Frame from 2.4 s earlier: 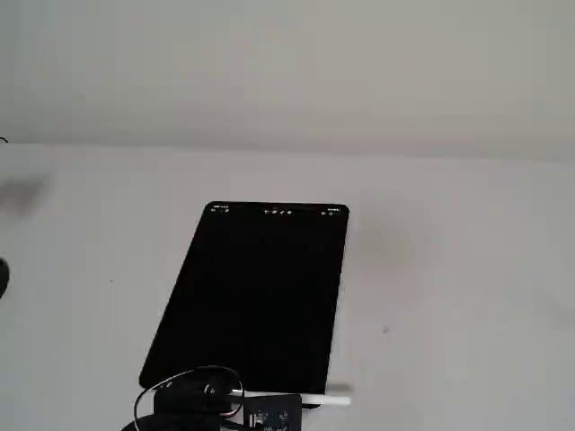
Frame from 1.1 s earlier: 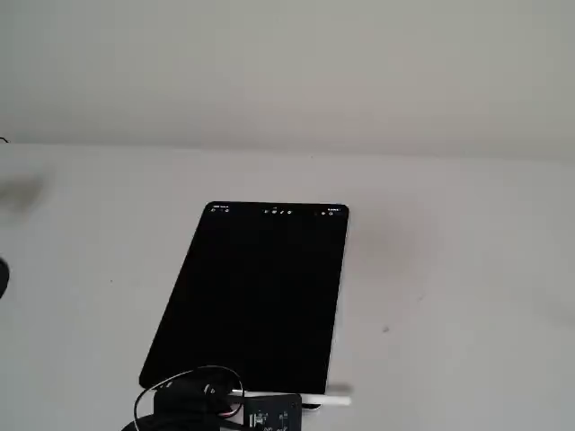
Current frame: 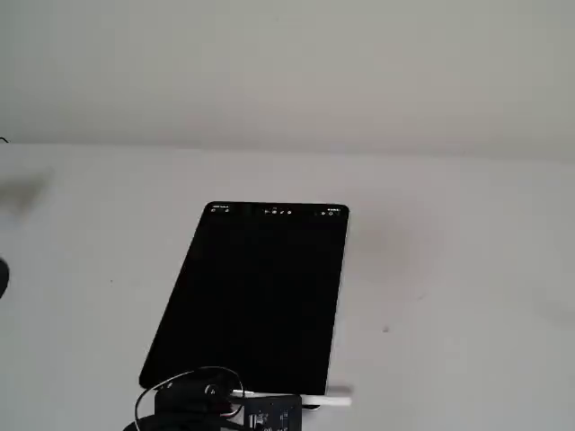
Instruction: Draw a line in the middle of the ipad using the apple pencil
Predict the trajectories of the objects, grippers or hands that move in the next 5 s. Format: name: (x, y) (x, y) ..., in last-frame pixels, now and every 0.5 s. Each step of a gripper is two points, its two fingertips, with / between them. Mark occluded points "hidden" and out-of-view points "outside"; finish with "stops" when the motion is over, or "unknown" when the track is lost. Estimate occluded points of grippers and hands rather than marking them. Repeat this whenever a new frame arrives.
white Apple Pencil: (277, 397) (248, 324) (220, 252) (224, 228) (237, 217) (248, 209) (247, 211) (244, 216) (240, 233) (237, 246) (236, 254)
black robot gripper: (255, 403)/(252, 394) (239, 337)/(232, 332) (223, 271)/(212, 269) (233, 250)/(220, 250) (248, 241)/(236, 242) (261, 234)/(249, 236) (260, 236)/(249, 238) (259, 241)/(247, 244) (255, 259)/(243, 262) (252, 274)/(240, 276) (250, 282)/(238, 285)

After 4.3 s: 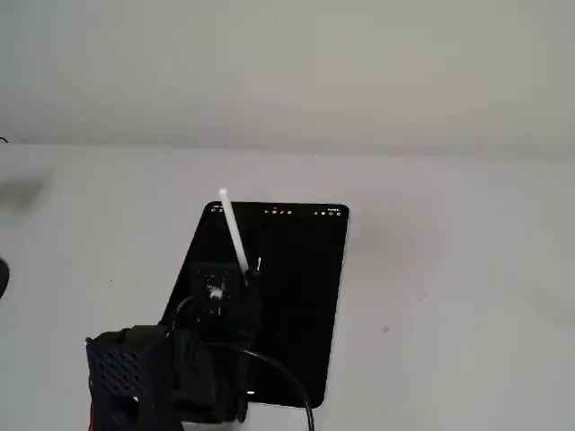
white Apple Pencil: (237, 242) (237, 250) (236, 257) (236, 253) (252, 293) (273, 345) (293, 396) (292, 399) stops
black robot gripper: (252, 270)/(241, 273) (251, 279)/(239, 281) (250, 286)/(237, 288) (248, 283)/(236, 285) (254, 316)/(244, 314) (262, 358)/(255, 352) (270, 400)/(266, 390) (269, 402)/(265, 392) stops

